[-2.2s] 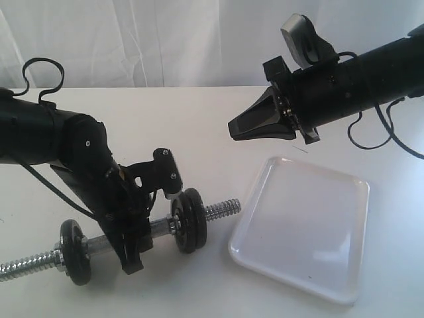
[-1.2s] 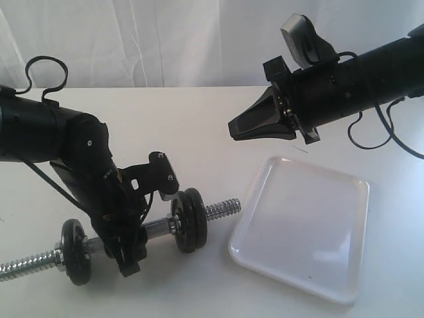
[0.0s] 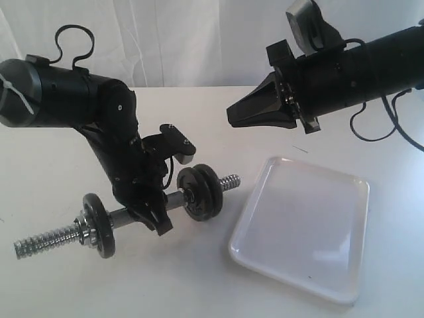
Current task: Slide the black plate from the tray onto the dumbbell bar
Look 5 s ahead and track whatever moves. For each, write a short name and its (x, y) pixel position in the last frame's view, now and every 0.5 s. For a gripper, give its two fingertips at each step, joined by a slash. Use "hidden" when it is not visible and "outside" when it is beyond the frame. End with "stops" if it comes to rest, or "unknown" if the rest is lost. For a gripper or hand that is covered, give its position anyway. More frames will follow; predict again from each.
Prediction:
dumbbell with black plates: (131, 213) (144, 206) (166, 207) (168, 205) (168, 203) (166, 191) (176, 197) (179, 193) (179, 194) (179, 194) (182, 196)
robot's left gripper: (149, 209)/(160, 223) (159, 200)/(171, 212) (179, 199)/(193, 209) (181, 195)/(195, 205) (182, 192)/(196, 202) (183, 183)/(197, 193) (186, 190)/(201, 199) (190, 186)/(205, 194) (190, 186)/(205, 194) (190, 186)/(206, 194) (193, 189)/(209, 195)
robot's right gripper: (227, 119)/(227, 119) (229, 99)/(229, 99) (229, 98)/(229, 98) (229, 99)/(229, 99) (230, 101)/(230, 101) (230, 103)/(230, 103) (231, 104)/(231, 104) (231, 105)/(231, 105) stops

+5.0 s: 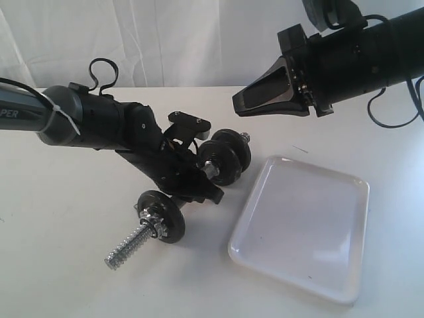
dumbbell with black plates: (182, 196) (185, 198) (185, 199) (191, 201) (192, 201) (194, 200) (195, 199) (197, 199) (187, 194) (178, 189) (169, 185)
robot's left gripper: (193, 189)/(209, 195) (196, 189)/(213, 194) (196, 190)/(213, 194) (201, 193)/(218, 197) (202, 191)/(219, 196) (205, 191)/(222, 194) (205, 190)/(222, 193) (205, 165)/(235, 168) (198, 170)/(229, 175) (150, 140)/(165, 149) (164, 174)/(166, 175)

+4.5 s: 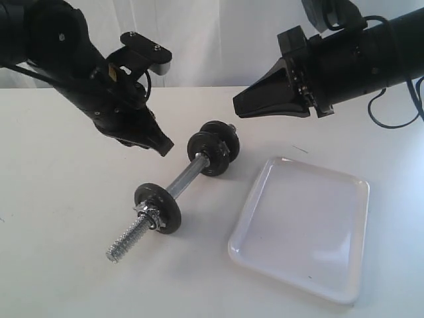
dumbbell with black plates: (178, 189) (169, 185) stops
robot's left gripper: (150, 140)/(165, 149) (164, 174)/(166, 175) (147, 162)/(149, 163) outside outside outside outside outside outside outside outside
robot's right gripper: (233, 109)/(233, 109) (234, 112)/(235, 112) (234, 111)/(234, 111) (402, 21)/(402, 21) outside outside stops

